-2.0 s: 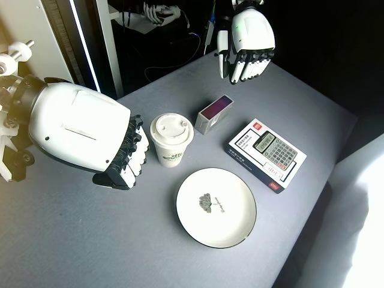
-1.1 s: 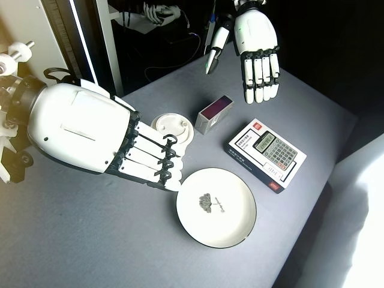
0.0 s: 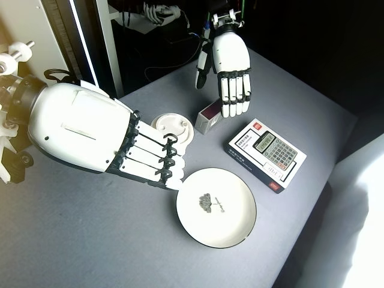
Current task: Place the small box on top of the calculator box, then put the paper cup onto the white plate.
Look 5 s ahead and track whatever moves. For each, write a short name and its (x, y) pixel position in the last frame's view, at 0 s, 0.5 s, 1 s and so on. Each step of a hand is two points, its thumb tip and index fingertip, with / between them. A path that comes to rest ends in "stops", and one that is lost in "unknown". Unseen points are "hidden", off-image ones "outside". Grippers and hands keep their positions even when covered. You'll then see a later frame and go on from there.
small grey box with purple side: (214, 115) (214, 115) (212, 113) (207, 104) (210, 105) (233, 108) (249, 120) (256, 129) (258, 133) (258, 135) (256, 137)
right robot hand: (198, 87)/(226, 116) (197, 92)/(224, 120) (200, 97)/(218, 124) (209, 96)/(216, 115) (213, 96)/(220, 115) (235, 96)/(244, 115) (253, 108)/(264, 128) (260, 118)/(271, 139) (261, 122)/(272, 145) (260, 123)/(270, 147) (257, 125)/(268, 152)

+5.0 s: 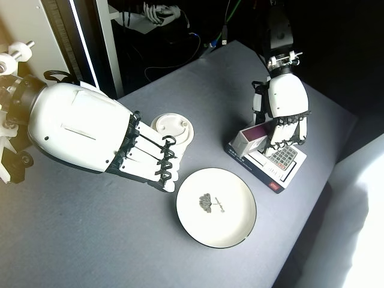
left robot hand: (136, 121)/(178, 152) (138, 120)/(182, 147) (149, 115)/(196, 130) (161, 125)/(205, 128) (161, 118)/(204, 112) (159, 114)/(201, 105) (156, 116)/(197, 106) (160, 122)/(200, 113) (159, 124)/(199, 116) (157, 127)/(198, 119) (157, 129)/(194, 125)
right robot hand: (257, 125)/(268, 152) (246, 128)/(276, 159) (232, 116)/(285, 152) (217, 89)/(268, 128) (211, 79)/(255, 115) (205, 67)/(240, 102) (195, 59)/(225, 96) (192, 59)/(221, 96) (189, 59)/(217, 97) stops

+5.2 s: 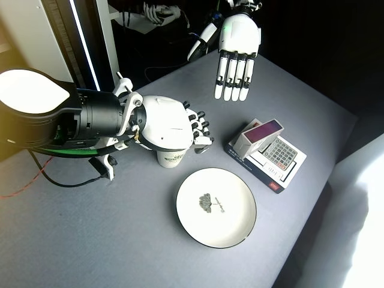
white paper cup with lid: (172, 140) (168, 140) (196, 136) (226, 158) hidden hidden hidden (227, 179) stops
left robot hand: (157, 130)/(191, 128) (155, 130)/(181, 129) (185, 124)/(212, 122) (214, 146)/(245, 146) (219, 163)/(252, 166) (217, 172)/(250, 176) (213, 172)/(248, 178) (210, 172)/(255, 178) (204, 170)/(267, 179) (201, 168)/(273, 178) (202, 166)/(276, 178)

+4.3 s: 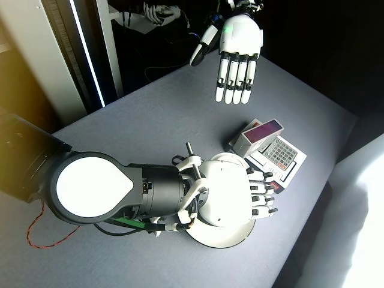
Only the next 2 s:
left robot hand: (200, 169)/(271, 179) (201, 167)/(274, 178) (202, 165)/(278, 177) (191, 153)/(266, 174) (172, 131)/(252, 149)

